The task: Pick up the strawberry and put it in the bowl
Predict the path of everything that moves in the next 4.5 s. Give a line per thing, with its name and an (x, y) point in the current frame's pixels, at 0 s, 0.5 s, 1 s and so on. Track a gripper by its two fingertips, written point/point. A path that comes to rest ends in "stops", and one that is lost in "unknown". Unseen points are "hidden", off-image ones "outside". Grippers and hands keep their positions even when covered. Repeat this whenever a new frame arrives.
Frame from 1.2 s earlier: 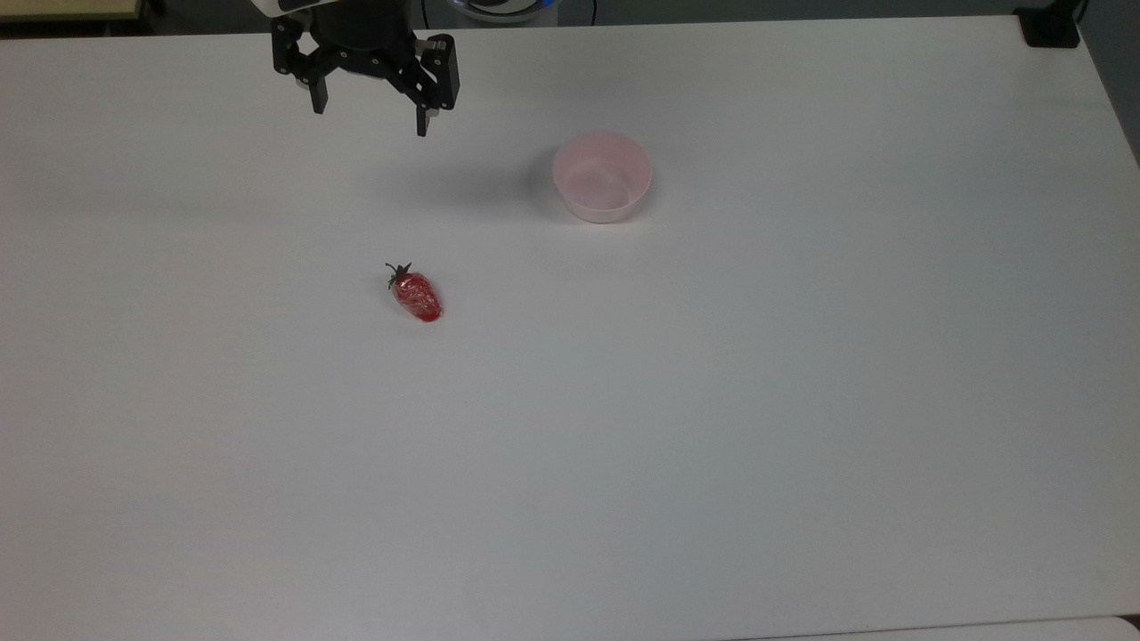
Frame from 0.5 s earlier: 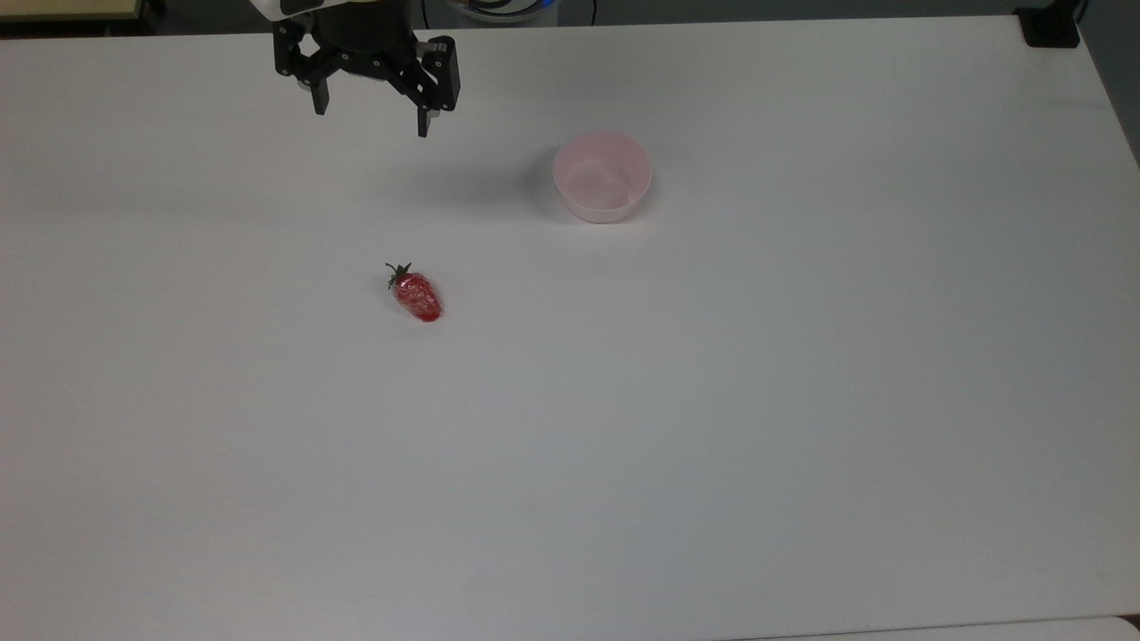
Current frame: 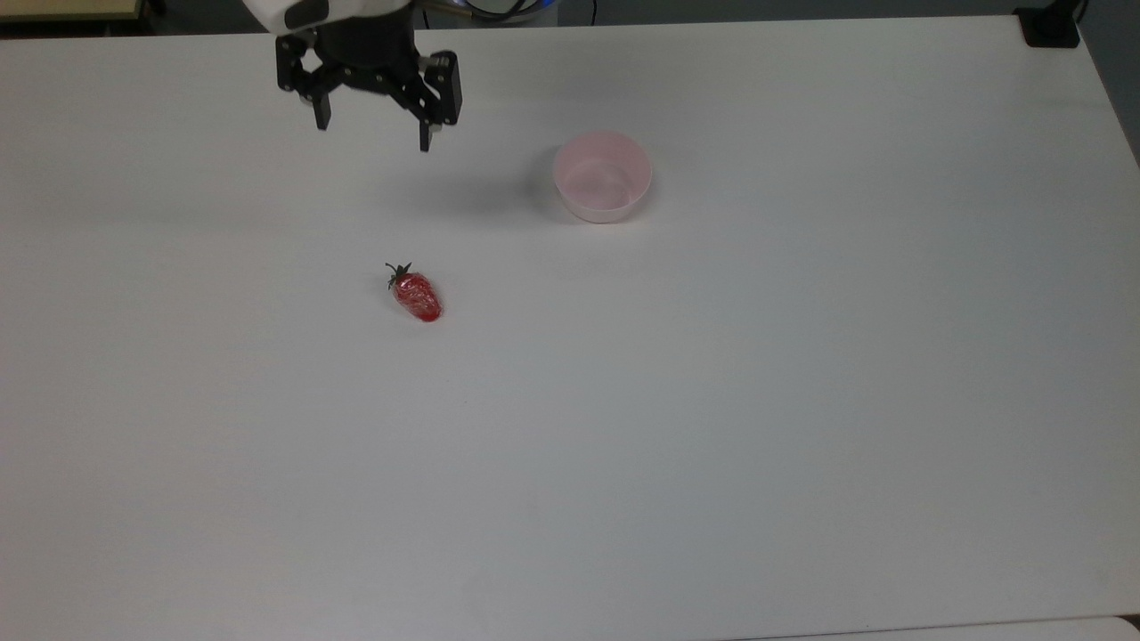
red strawberry: (415, 294) (415, 294) (415, 294) (412, 290) (412, 273) (453, 218) (579, 158) (599, 164) (622, 174) (622, 174)
gripper: (329, 126)/(420, 145) (327, 223)/(411, 209) (397, 304)/(450, 281) (409, 316)/(442, 301) (402, 301)/(426, 290) (448, 240)/(475, 229) (582, 192)/(602, 181) (570, 190)/(611, 169) (547, 144)/(628, 139) unknown

